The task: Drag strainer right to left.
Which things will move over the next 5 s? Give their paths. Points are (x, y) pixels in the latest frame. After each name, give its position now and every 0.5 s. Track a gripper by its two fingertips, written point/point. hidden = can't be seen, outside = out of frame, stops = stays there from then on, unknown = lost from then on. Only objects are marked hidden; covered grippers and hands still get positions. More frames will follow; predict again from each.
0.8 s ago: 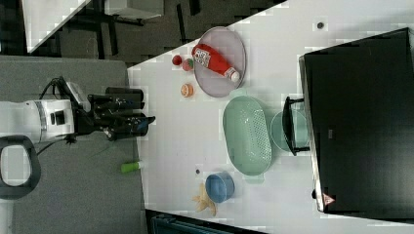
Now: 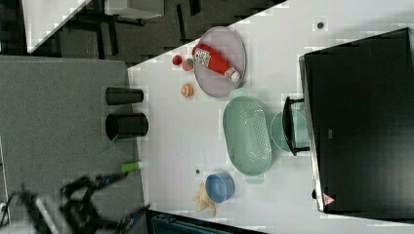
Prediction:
green oval strainer: (247, 135) (247, 135) (246, 135) (245, 135) (241, 136) (233, 137) (219, 143) (204, 146) (192, 143) (185, 143) (178, 143)
black robot gripper: (127, 174)/(150, 205) (201, 130)/(215, 156) (219, 126)/(229, 152) (237, 122)/(244, 147) (240, 122)/(245, 146) (228, 124)/(233, 148) (215, 131)/(218, 155) (202, 133)/(204, 155) (192, 128)/(193, 150) (184, 129)/(185, 151) (176, 131)/(178, 151)

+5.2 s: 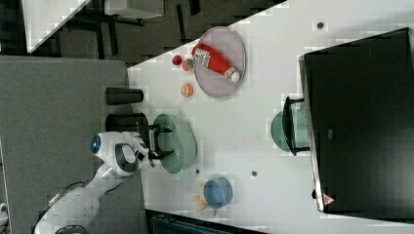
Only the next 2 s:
black robot gripper: (173, 131)/(175, 151) (174, 135)/(176, 155) (162, 126)/(166, 150) (140, 106)/(148, 139) (125, 92)/(135, 131)

